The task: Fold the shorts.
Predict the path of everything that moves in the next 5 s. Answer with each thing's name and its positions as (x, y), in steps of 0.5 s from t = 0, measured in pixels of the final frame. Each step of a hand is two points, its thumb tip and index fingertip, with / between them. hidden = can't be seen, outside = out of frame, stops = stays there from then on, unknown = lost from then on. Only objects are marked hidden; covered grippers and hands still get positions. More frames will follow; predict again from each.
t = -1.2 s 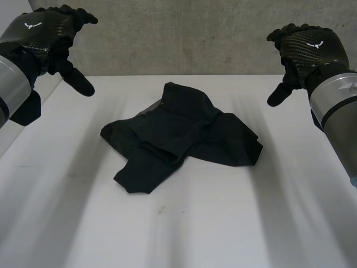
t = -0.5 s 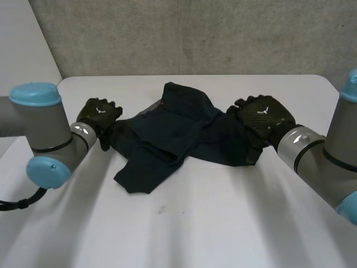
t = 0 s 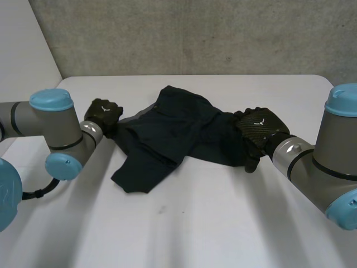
dark shorts: (176, 137) (74, 132) (134, 147) (135, 156) (135, 156) (135, 153) (135, 144) (140, 144) (149, 121) (159, 98) (167, 119)
left robot hand: (110, 136)/(119, 118) (80, 42)/(86, 25) (190, 150)/(210, 107) (123, 179)/(134, 141) (134, 216)/(143, 179) (133, 208)/(141, 183) (121, 162)/(129, 140) (115, 140)/(126, 117) outside outside outside
right robot hand: (249, 170)/(229, 121) (248, 170)/(226, 123) (249, 166)/(228, 118) (214, 162)/(185, 126) (204, 156)/(187, 137) (205, 151)/(189, 133) (205, 150)/(192, 129) (206, 192)/(186, 150) outside outside outside

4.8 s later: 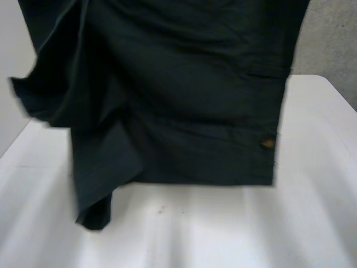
dark shorts: (165, 84) (171, 171) (180, 156) (180, 156) (180, 148) (187, 165) (194, 167) (196, 148) (208, 147) (223, 151) (215, 153)
left robot hand: outside (123, 94)/(129, 81) (130, 90)/(136, 40) (123, 239)/(140, 187) (122, 211)/(134, 181) (111, 214)/(123, 192) (113, 191)/(125, 166) (128, 137)/(138, 107) (127, 136)/(137, 97) (121, 149)/(132, 99) (143, 157)/(152, 110)
right robot hand: outside (237, 96)/(229, 81) (243, 108)/(231, 62) (259, 207)/(237, 173) (259, 180)/(243, 158) (273, 190)/(258, 171) (274, 177)/(258, 152) (261, 132)/(242, 97) (267, 126)/(251, 99) (277, 130)/(266, 114) (254, 143)/(243, 121)

